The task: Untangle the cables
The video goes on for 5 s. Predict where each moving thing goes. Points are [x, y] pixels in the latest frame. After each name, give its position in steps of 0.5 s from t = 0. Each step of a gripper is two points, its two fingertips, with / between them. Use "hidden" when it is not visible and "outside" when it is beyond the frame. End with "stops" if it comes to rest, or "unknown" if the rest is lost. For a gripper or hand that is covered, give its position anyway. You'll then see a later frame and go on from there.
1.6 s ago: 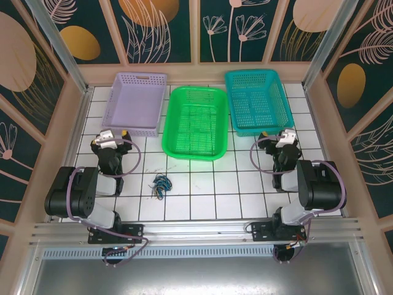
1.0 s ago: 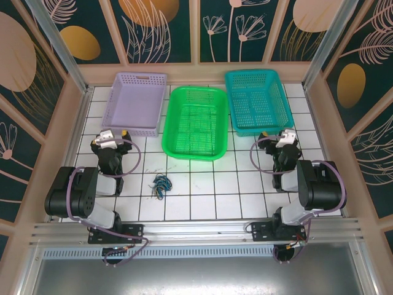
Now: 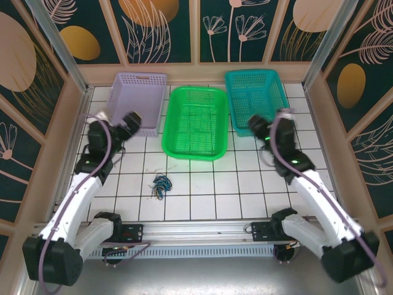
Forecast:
green plastic basket: [196, 123] [196, 122] [195, 121] [195, 120] [195, 114] [194, 107] [193, 103] stops
tangle of blue and black cables: [161, 186] [164, 183] [168, 181] [171, 179] [181, 173] [191, 167] [197, 163] [198, 162] [201, 158] [201, 154] [201, 155]
yellow cable: [161, 186] [164, 184] [168, 182] [171, 179] [181, 174] [191, 168] [198, 164] [199, 162] [201, 159] stops
blue cable: [162, 185] [166, 183] [169, 181] [173, 179] [182, 173] [191, 167] [198, 162] [199, 161] [201, 158] stops
robot's left gripper: [120, 128]/[134, 115] [150, 185]/[162, 179] [160, 186]/[162, 186] [167, 180]/[167, 180] [176, 174]/[176, 173] [188, 163]/[188, 163] [192, 164]/[192, 164] [182, 159]/[189, 155] [189, 168]/[196, 159] [195, 161]/[196, 161] [195, 161]/[195, 160]
robot's right gripper: [255, 117]/[263, 123] [191, 173]/[202, 170] [188, 176]/[198, 174] [200, 161]/[204, 162] [200, 143]/[206, 145] [197, 167]/[203, 172] [197, 164]/[200, 166] [203, 163]/[203, 163] [201, 158]/[201, 159] [204, 159]/[205, 159] [208, 159]/[210, 161]

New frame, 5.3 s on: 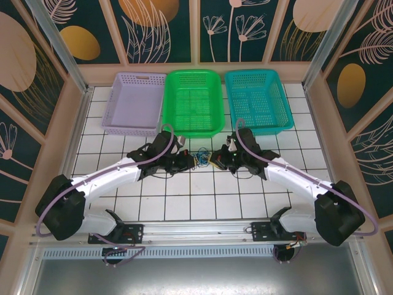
tangle of blue and black cables: [202, 157] [192, 160] [185, 163] [178, 167] [172, 171] [168, 177] stops
yellow cable: [204, 158] [204, 160] [212, 162] [223, 169] [236, 175] [243, 162] [233, 148] [221, 149] [214, 148] [213, 146] [210, 146]
blue cable: [203, 157] [193, 160] [190, 163] [181, 168] [175, 173] [174, 183] stops
robot's left gripper: [194, 164]/[194, 164] [182, 163]/[183, 163] [176, 166]/[177, 166] [167, 174]/[170, 173] [159, 176]/[164, 175] [167, 149]/[181, 145] [194, 141]/[199, 128] [205, 143]/[207, 129] [204, 145]/[206, 131] [200, 146]/[202, 130] [201, 145]/[203, 132]
robot's right gripper: [210, 160]/[210, 161] [220, 161]/[220, 161] [227, 162]/[227, 162] [234, 166]/[234, 166] [246, 164]/[246, 164] [242, 154]/[242, 154] [233, 142]/[233, 142] [221, 144]/[221, 144] [215, 145]/[215, 145] stops

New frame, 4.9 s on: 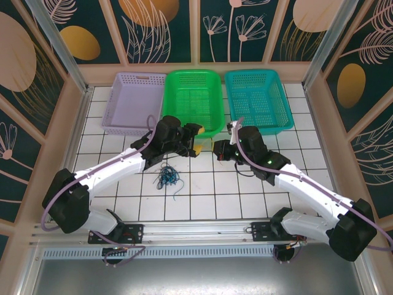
yellow cable: [210, 146] [208, 145] [207, 143] [207, 138] [207, 131] [210, 128] [215, 127] [222, 121] [230, 115] [235, 108] [229, 101]
robot's left gripper: [201, 145]/[203, 131] [200, 147]/[202, 130] [199, 146]/[200, 133] [197, 139]/[197, 138] [201, 117]/[202, 117] [209, 115]/[209, 114] [213, 117]/[214, 117] [203, 114]/[213, 103] [187, 118]/[198, 110] [191, 118]/[200, 116] [193, 118]/[207, 124]
robot's right gripper: [214, 145]/[214, 145] [215, 143]/[215, 143] [212, 142]/[213, 142] [208, 147]/[208, 147] [206, 153]/[212, 152] [212, 126]/[221, 125] [210, 125]/[213, 125] [215, 122]/[215, 122] [235, 97]/[235, 97] [234, 90]/[234, 90] [229, 84]/[229, 84]

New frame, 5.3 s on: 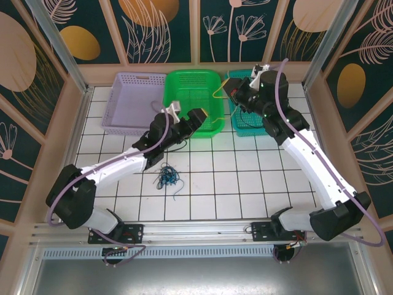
yellow cable: [224, 103] [217, 105] [205, 106] [193, 108] [137, 54] [126, 87] [128, 92] [133, 94] [141, 100] stops
robot's left gripper: [198, 123]/[206, 113] [210, 132]/[207, 114] [193, 122]/[193, 122] [154, 111]/[154, 110] [92, 39]/[92, 38] [108, 66]/[109, 66] [112, 72]/[113, 72] [115, 71]/[118, 66] [114, 99]/[122, 84] [151, 161]/[160, 152] [159, 181]/[164, 176]
robot's right gripper: [224, 84]/[224, 84] [217, 88]/[217, 89] [226, 90]/[226, 90] [224, 100]/[226, 103] [221, 97]/[227, 104] [220, 103]/[227, 110] [220, 109]/[226, 116] [221, 111]/[228, 118] [221, 111]/[227, 118] [197, 153]/[205, 153] [178, 170]/[186, 174]

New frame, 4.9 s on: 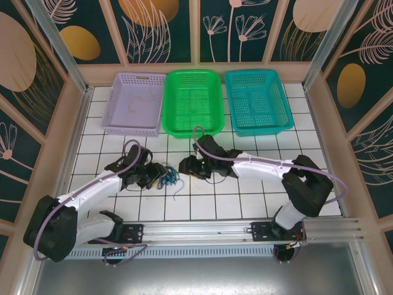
blue cable: [174, 183] [174, 183] [175, 181] [200, 167] [225, 152] [251, 138] [243, 143] [205, 132] [194, 116] [189, 117] [192, 112]
robot's left gripper: [157, 180]/[164, 174] [161, 180]/[163, 178] [160, 177]/[160, 177] [154, 167]/[154, 167] [144, 164]/[145, 164] [141, 161]/[144, 159] [153, 141]/[159, 131] [177, 103]/[181, 101] [185, 94]/[194, 102] [191, 93]/[199, 103] [199, 98]/[199, 98]
robot's right gripper: [180, 171]/[188, 174] [175, 170]/[181, 176] [183, 171]/[183, 171] [232, 136]/[233, 136] [262, 127]/[263, 127] [269, 123]/[269, 124] [251, 120]/[251, 120] [225, 103]/[225, 103] [204, 87]/[204, 87] [197, 89]/[197, 89] [195, 88]/[196, 88]

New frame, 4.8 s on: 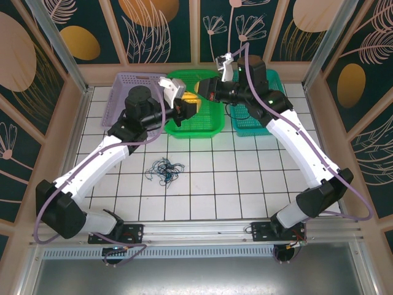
tangle of blue and black cables: [165, 171] [165, 171] [165, 171] [165, 171] [165, 171] [166, 171] [170, 171] [176, 171] [177, 171] [178, 171] [176, 164]
blue cable: [192, 112] [193, 111] [195, 108] [197, 105] stops
robot's left gripper: [197, 97]/[200, 101] [201, 89]/[201, 90] [205, 67]/[205, 67] [191, 88]/[199, 85] [173, 70]/[183, 64] [150, 172]/[160, 163] [161, 175]/[168, 169] [171, 172]/[172, 172] [173, 172]/[173, 171] [174, 172]/[174, 172] [164, 164]/[164, 163]
robot's right gripper: [196, 88]/[196, 88] [196, 83]/[203, 85] [243, 82]/[253, 87] [242, 95]/[253, 101] [239, 110]/[249, 115] [211, 170]/[221, 170] [197, 175]/[205, 178] [193, 175]/[198, 178] [188, 173]/[191, 175] [186, 171]/[186, 171] [219, 157]/[219, 157]

